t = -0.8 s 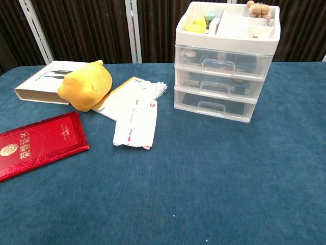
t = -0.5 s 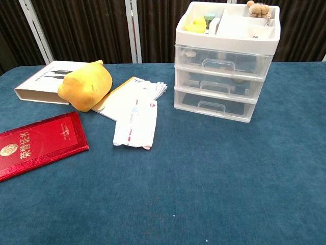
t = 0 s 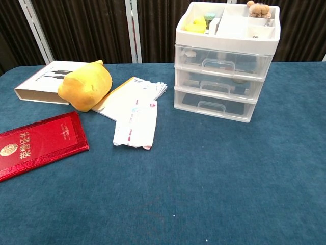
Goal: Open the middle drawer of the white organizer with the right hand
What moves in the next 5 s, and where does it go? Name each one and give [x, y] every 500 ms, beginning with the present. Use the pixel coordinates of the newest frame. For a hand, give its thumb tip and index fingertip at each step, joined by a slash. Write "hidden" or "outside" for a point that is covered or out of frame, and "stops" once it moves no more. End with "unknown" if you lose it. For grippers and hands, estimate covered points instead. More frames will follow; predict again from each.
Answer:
translucent middle drawer: [219, 81] [219, 81] [219, 81] [219, 81] [219, 81] [219, 81] [217, 81] [212, 85] [209, 89] stops
right robot hand: outside [286, 84]/[310, 116] [246, 85]/[259, 110] [214, 91]/[214, 106] [210, 91]/[205, 102] [205, 88]/[202, 95] [199, 88]/[200, 94] [193, 93]/[195, 100] [191, 101]/[189, 117] [201, 95]/[197, 132] [217, 79]/[223, 119]

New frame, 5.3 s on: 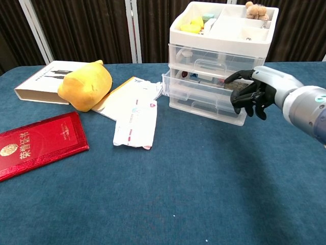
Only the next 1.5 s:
translucent middle drawer: [209, 89] [208, 91] [205, 100] [204, 102]
right robot hand: [226, 82]/[237, 112] [224, 99]/[237, 93] [222, 109]/[237, 106] [230, 88]/[222, 129]

